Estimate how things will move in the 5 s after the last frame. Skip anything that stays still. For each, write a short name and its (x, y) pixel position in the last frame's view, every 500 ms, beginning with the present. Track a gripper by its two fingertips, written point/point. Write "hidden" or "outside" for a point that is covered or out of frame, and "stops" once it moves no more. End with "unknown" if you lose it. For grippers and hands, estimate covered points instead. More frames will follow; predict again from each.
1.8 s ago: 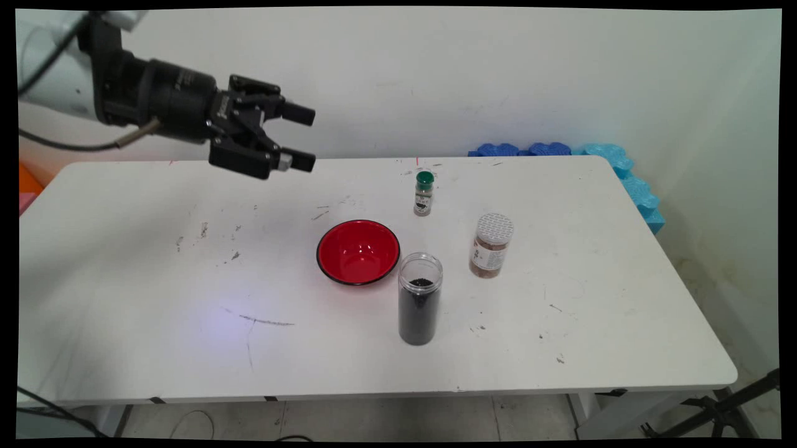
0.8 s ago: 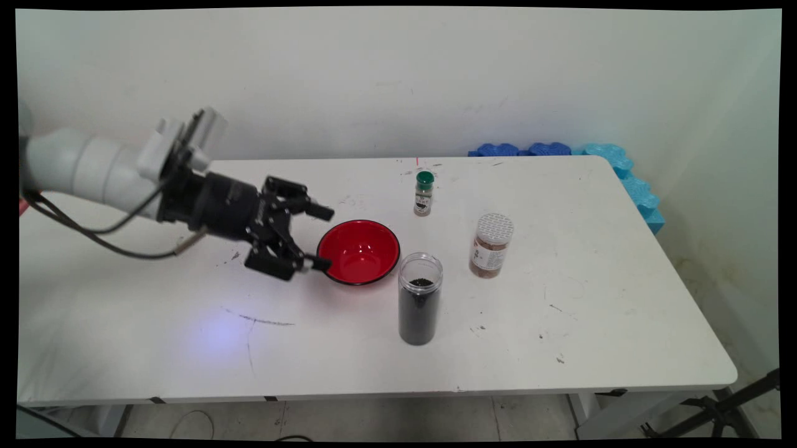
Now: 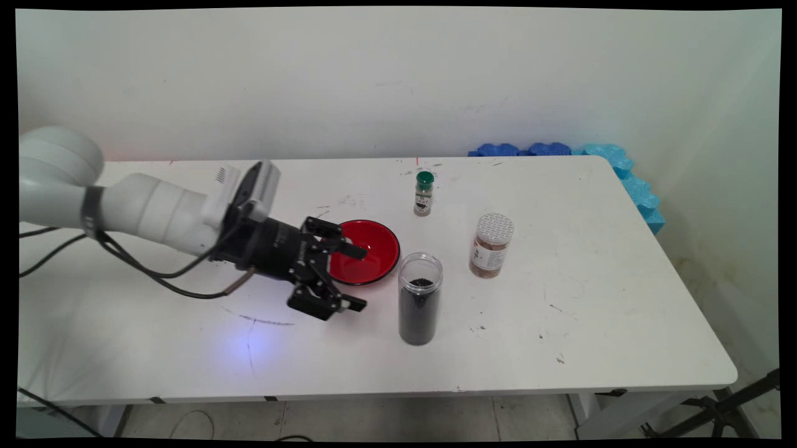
clear jar of dark grains: (420, 299) (420, 299) (420, 299) (420, 299) (421, 300) (403, 285) (382, 269) (353, 239) (343, 231) (337, 229) (334, 228)
black two-finger gripper: (365, 306)/(366, 255) (396, 311)/(394, 261) (416, 311)/(412, 263) (430, 312)/(424, 265) (434, 306)/(430, 273) (416, 289)/(414, 259) (395, 271)/(395, 241) (364, 242)/(367, 207) (353, 235)/(356, 199) (347, 233)/(350, 198) (345, 231)/(347, 197)

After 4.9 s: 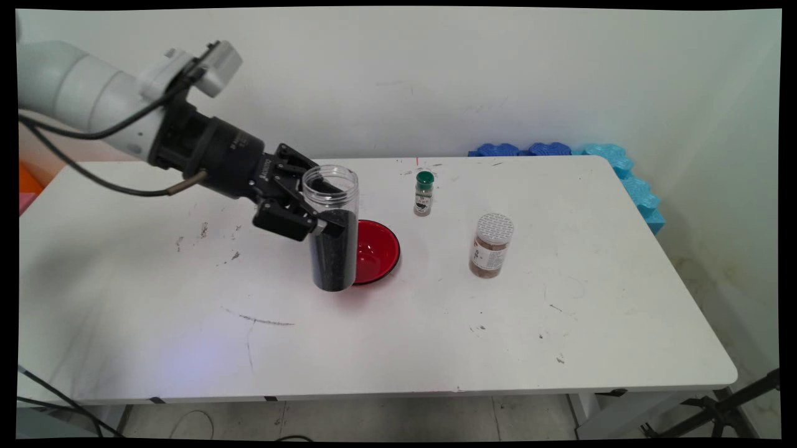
clear jar of dark grains: (333, 228) (337, 236) (337, 246) (343, 254) (352, 263) (361, 272) (372, 271) (377, 267) (380, 262) (385, 259) (390, 254)
black two-finger gripper: (342, 231)/(345, 197) (352, 234)/(351, 207) (355, 238)/(352, 220) (360, 240)/(355, 231) (368, 241)/(358, 239) (375, 242)/(362, 248) (383, 235)/(363, 253) (385, 228)/(361, 254) (385, 224)/(361, 254) (387, 221)/(364, 254) (389, 217)/(367, 253)

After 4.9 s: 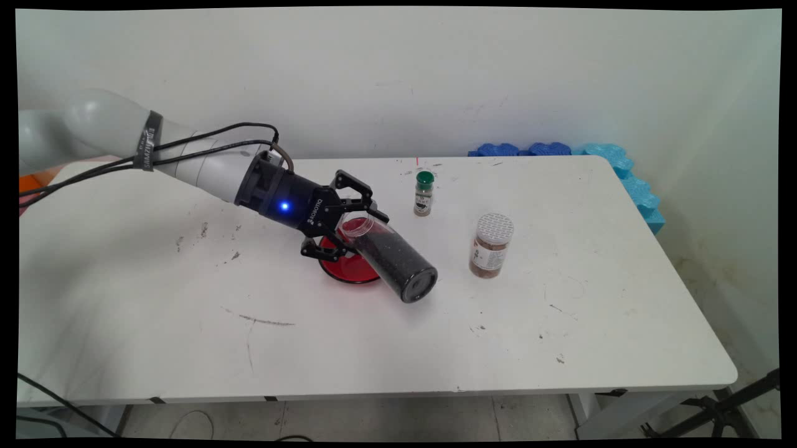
clear jar of dark grains: (389, 256) (393, 248) (397, 241) (400, 235) (402, 230) (403, 227) (402, 227) (399, 230) (397, 236) (392, 243) (390, 241)
black two-finger gripper: (389, 219)/(366, 254) (392, 213)/(371, 250) (394, 207)/(375, 247) (395, 203)/(377, 244) (396, 199)/(379, 241) (396, 197)/(380, 239) (394, 197)/(379, 239) (391, 200)/(376, 242) (391, 204)/(373, 242) (391, 206)/(372, 236) (392, 207)/(375, 227)

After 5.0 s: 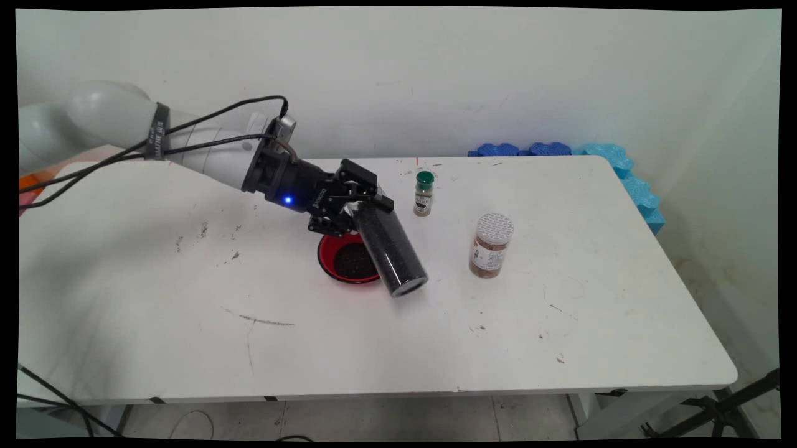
clear jar of dark grains: (390, 241) (390, 234) (393, 220) (398, 203) (404, 183) (410, 167) (412, 166) (414, 168) (418, 180) (422, 217) (425, 248)
black two-finger gripper: (392, 207)/(375, 227) (395, 200)/(379, 214) (402, 189)/(386, 197) (409, 172)/(396, 173) (418, 155)/(406, 149) (426, 151)/(415, 135) (427, 158)/(417, 135) (429, 166)/(419, 137) (433, 182)/(424, 149) (437, 221)/(428, 185) (441, 252)/(434, 220)

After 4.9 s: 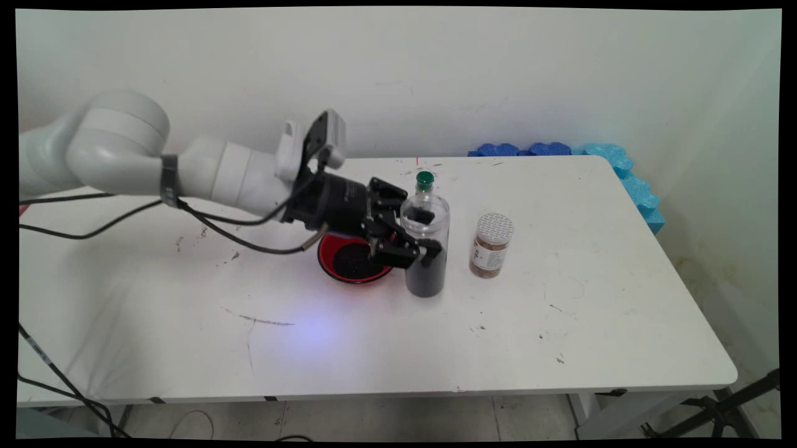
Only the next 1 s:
clear jar of dark grains: (425, 245) (430, 264) (433, 270)
black two-finger gripper: (441, 250)/(433, 218) (446, 268)/(438, 236) (449, 274)/(441, 244)

